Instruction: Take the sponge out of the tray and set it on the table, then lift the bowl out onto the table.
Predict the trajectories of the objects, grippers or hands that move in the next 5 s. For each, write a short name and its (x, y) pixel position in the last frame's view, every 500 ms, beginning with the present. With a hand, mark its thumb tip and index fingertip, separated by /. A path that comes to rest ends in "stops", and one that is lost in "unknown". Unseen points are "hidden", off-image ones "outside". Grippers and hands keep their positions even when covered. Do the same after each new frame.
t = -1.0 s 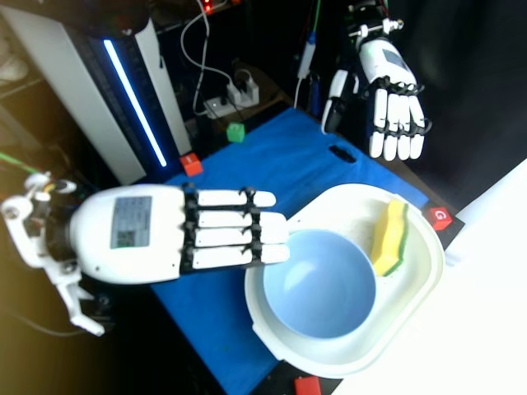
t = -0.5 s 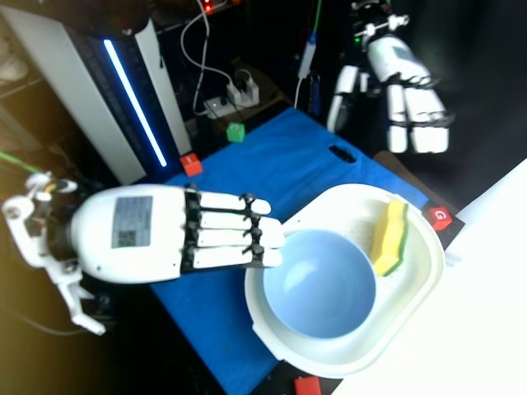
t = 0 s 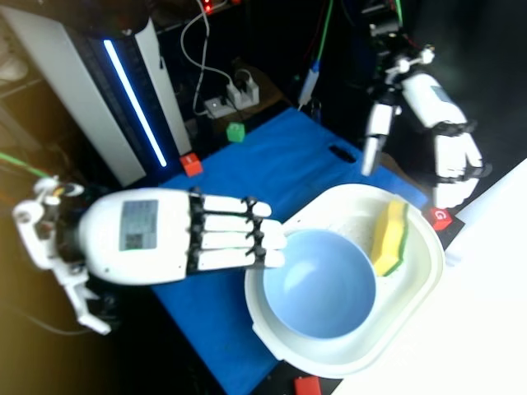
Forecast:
yellow and green sponge: (390, 237) (388, 237) (383, 237) (367, 230) (392, 186) (343, 146) (282, 121) (273, 132) (262, 163) (276, 178) (280, 180)
light blue bowl: (319, 284) (315, 283) (303, 280) (289, 276) stops
white plastic tray: (343, 280) (339, 278) (327, 275) (316, 272) stops
left robot hand: (203, 208)/(271, 211) (209, 208)/(276, 210) (214, 208)/(279, 211) (211, 211)/(275, 212) (208, 211)/(275, 214) (205, 211)/(273, 215) (203, 209)/(271, 220) (206, 206)/(272, 221) (204, 209)/(267, 223) (200, 207)/(263, 220) (221, 209)/(285, 219)
right robot hand: (366, 174)/(440, 207) (376, 201)/(435, 234) (384, 214)/(430, 234) (375, 207)/(406, 224) (401, 164)/(421, 187) (352, 128)/(360, 150) (294, 109)/(294, 125) (281, 120)/(280, 139) (277, 120)/(296, 153) (281, 116)/(317, 150) (294, 113)/(346, 137)

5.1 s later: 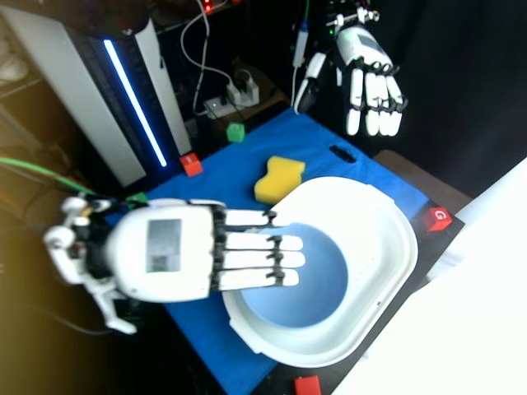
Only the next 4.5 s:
light blue bowl: (292, 275) (292, 275) (292, 277) (294, 280) (321, 297) (321, 290) (287, 286) (250, 201) (232, 196) (224, 199)
white plastic tray: (319, 272) (319, 272) (318, 273) (317, 275) (320, 281) (320, 281) (320, 281) (320, 281) (322, 283) (326, 287)
left robot hand: (226, 209)/(291, 219) (237, 230)/(299, 246) (242, 241)/(305, 254) (249, 253)/(311, 263) (265, 271)/(306, 275) (272, 263)/(310, 259) (236, 250)/(268, 234) (201, 184)/(233, 167) (189, 180)/(220, 168) (178, 173)/(228, 155)
right robot hand: (297, 113)/(352, 134) (291, 114)/(341, 137) (292, 117)/(340, 140) (292, 120)/(339, 143) (293, 122)/(339, 146) (291, 121)/(336, 145) (290, 121)/(334, 146) (290, 118)/(336, 142) stops

